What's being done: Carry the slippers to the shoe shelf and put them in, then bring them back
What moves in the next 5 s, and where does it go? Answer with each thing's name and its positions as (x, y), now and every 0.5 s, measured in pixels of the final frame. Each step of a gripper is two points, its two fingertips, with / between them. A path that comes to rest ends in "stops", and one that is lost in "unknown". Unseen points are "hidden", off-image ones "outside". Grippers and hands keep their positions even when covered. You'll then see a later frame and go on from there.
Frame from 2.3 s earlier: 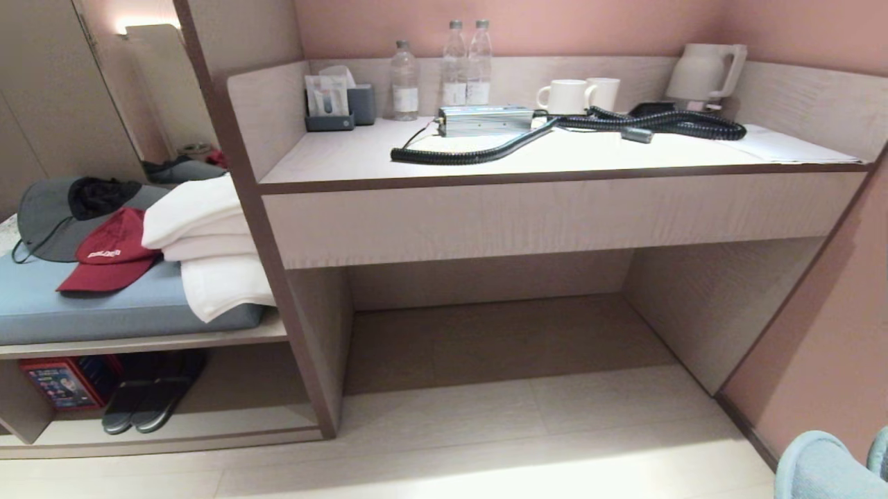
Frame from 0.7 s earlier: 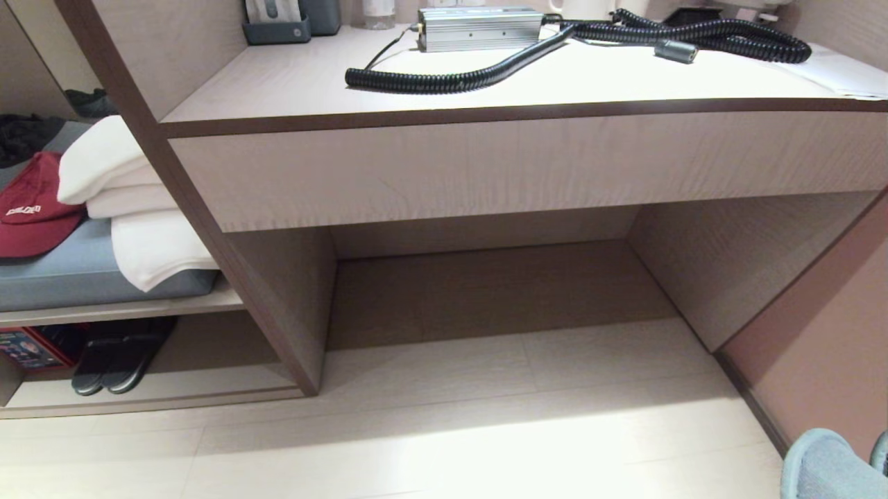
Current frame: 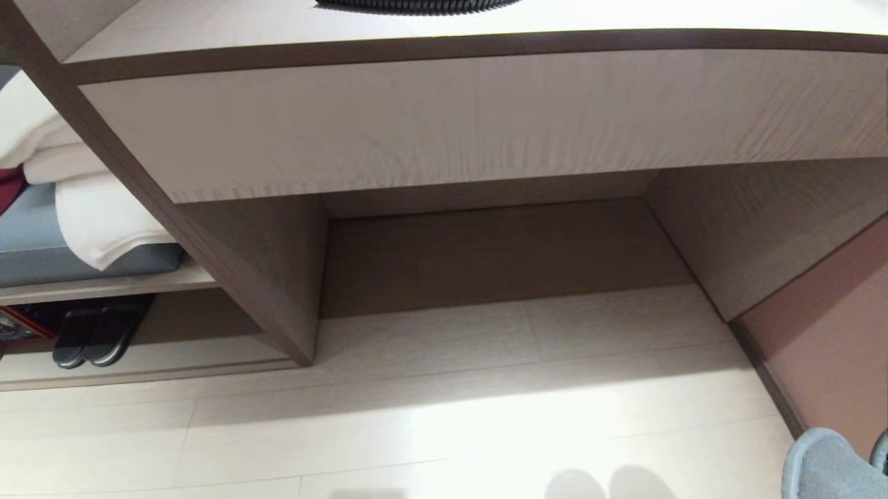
gray slipper: (832, 473) (832, 473) (832, 473) (832, 473) (832, 473) (832, 473) (832, 473) (831, 473) (829, 473) (834, 463) (851, 398)
gray slipper: (881, 457) (881, 457) (881, 457) (881, 457) (881, 457) (880, 457) (880, 457) (880, 457) (880, 457) (881, 435) (882, 322)

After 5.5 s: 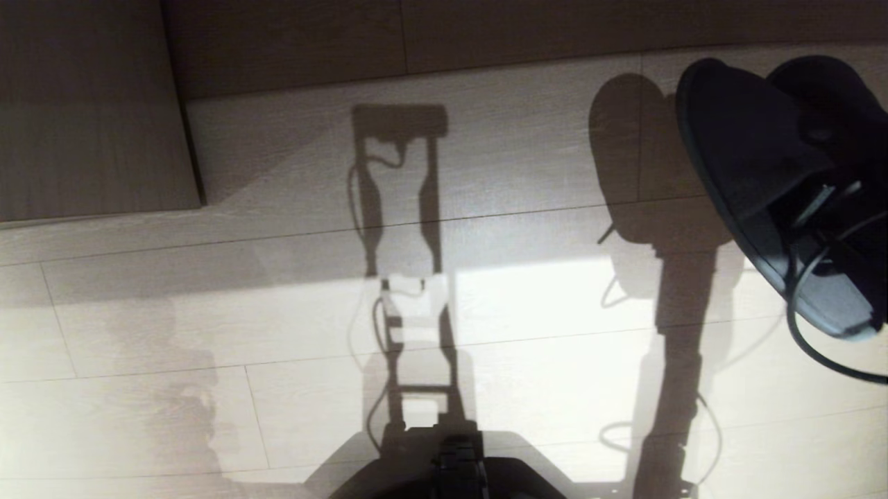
gray slipper: (774, 198) (695, 185) (644, 211) (624, 228) (627, 241) (628, 241) (622, 240) (618, 239) (620, 237) (616, 236) (603, 237)
gray slipper: (852, 177) (775, 180) (718, 201) (711, 204) (723, 211) (732, 221) (739, 244) (741, 257) (737, 256) (732, 254) (724, 252)
robot's right gripper: (776, 145)/(780, 144) (695, 143)/(698, 142) (660, 179)/(664, 179) (639, 194)/(671, 189) (642, 196)/(691, 189) (642, 206)/(702, 195) (641, 233)/(706, 218) (644, 264)/(710, 246) (652, 256)/(719, 232) (635, 252)/(694, 208) (639, 295)/(694, 249)

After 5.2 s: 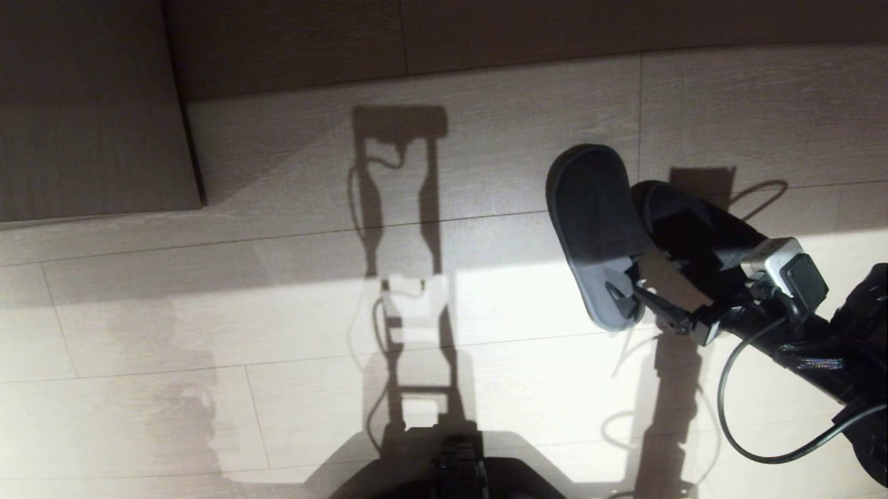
gray slipper: (721, 251) (737, 246) (705, 242) (706, 267) (726, 285) (746, 297) (746, 300) (734, 324) (719, 335) (701, 350) (675, 345)
robot's right gripper: (639, 288)/(696, 243) (647, 257)/(706, 217) (622, 267)/(674, 224) (623, 300)/(677, 261) (650, 304)/(718, 277) (673, 299)/(751, 275) (687, 314)/(761, 278) (685, 370)/(746, 328) (672, 401)/(725, 360) (652, 427)/(695, 387) (642, 396)/(664, 376)

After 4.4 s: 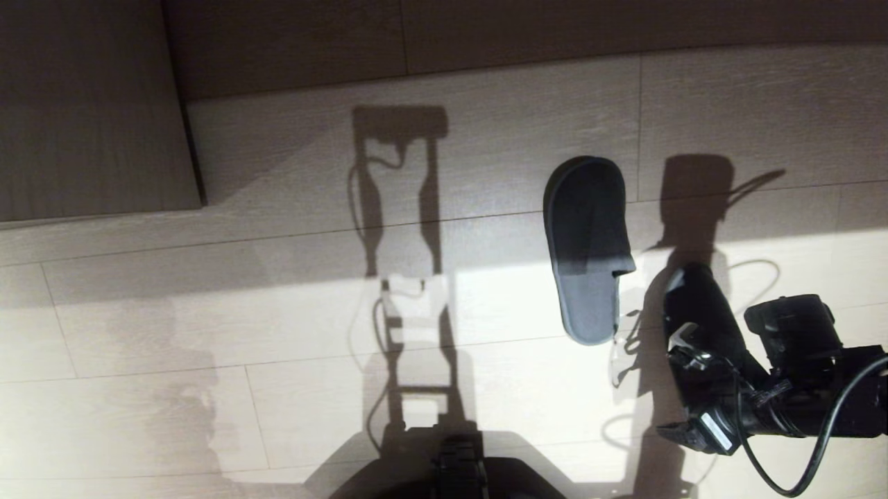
gray slipper: (588, 249) (588, 249) (588, 249) (588, 249) (588, 249) (588, 249) (588, 249) (582, 249) (581, 249) (576, 247) (571, 245)
gray slipper: (706, 349) (680, 348) (658, 337) (658, 337) (658, 337) (658, 337) (658, 334) (652, 327) (650, 302) (645, 269) (639, 265)
robot's right gripper: (659, 428)/(704, 386) (640, 405)/(670, 380) (693, 369)/(670, 354) (693, 362)/(720, 348) (716, 348)/(792, 353) (706, 354)/(783, 355) (690, 332)/(762, 331) (660, 309)/(719, 289) (656, 278)/(714, 255) (653, 250)/(711, 223) (658, 273)/(713, 240)

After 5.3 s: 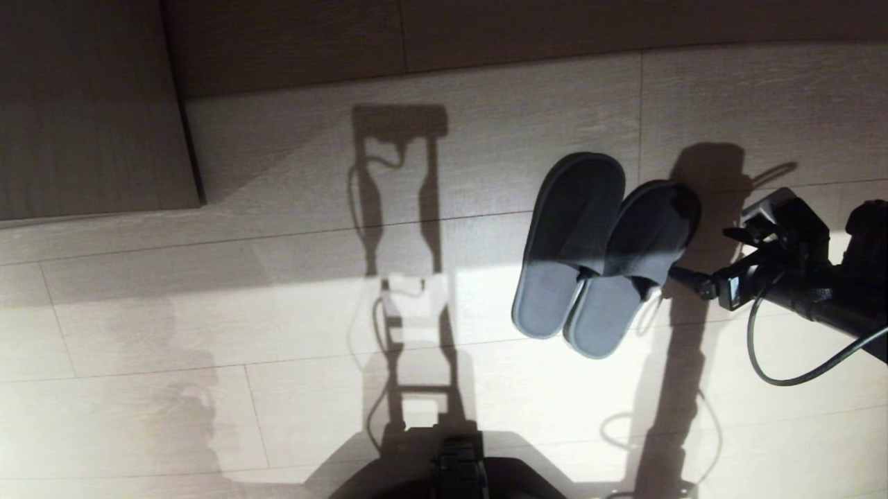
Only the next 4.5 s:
robot's right gripper: (670, 264)/(729, 230) (690, 272)/(752, 237) (732, 272)/(807, 240) (779, 285)/(865, 252) (817, 305)/outside (864, 365)/outside outside outside outside outside

